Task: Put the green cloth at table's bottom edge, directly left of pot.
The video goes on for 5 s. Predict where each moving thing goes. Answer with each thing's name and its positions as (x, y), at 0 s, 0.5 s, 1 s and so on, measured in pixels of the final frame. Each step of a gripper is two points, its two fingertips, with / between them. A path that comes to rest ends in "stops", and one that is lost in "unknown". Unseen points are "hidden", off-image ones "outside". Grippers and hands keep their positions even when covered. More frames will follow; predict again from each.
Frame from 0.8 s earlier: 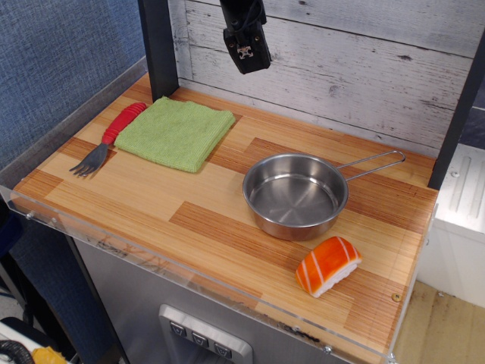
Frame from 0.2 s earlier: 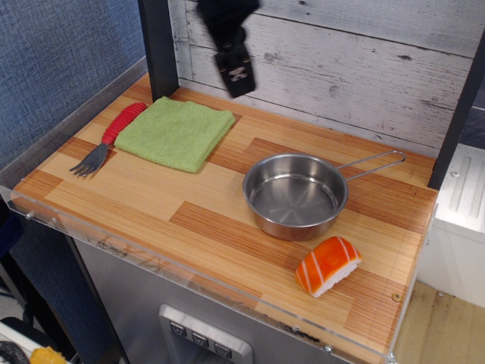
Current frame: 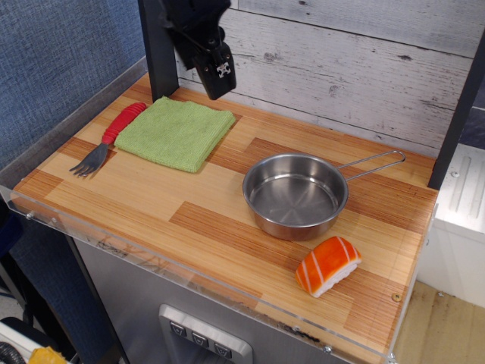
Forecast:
green cloth: (175, 133) (175, 133) (175, 133) (175, 133) (175, 133) (176, 140) (188, 166) (199, 194) (203, 208) stops
steel pot with wire handle: (298, 195) (298, 195) (298, 195) (298, 195) (298, 195) (298, 195) (298, 195) (304, 198) (315, 202) (320, 204) (320, 204)
black robot gripper: (194, 71)/(221, 96) (149, 92)/(184, 113) (128, 105)/(167, 124) (142, 111)/(179, 129) (158, 127)/(191, 145) (159, 135)/(193, 153) (171, 157)/(204, 179) (185, 181)/(218, 208) (190, 193)/(224, 221) (190, 172)/(223, 201) (187, 117)/(219, 149)

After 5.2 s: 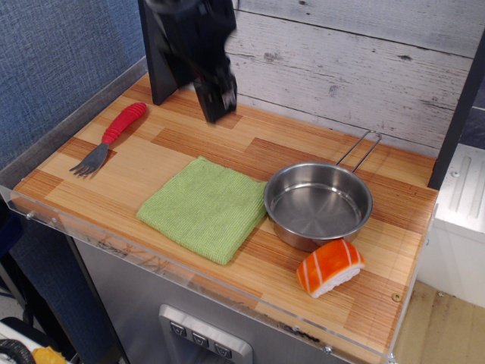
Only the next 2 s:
black robot gripper: (186, 86)/(217, 120) (175, 47)/(203, 77) (176, 46)/(205, 77) stops

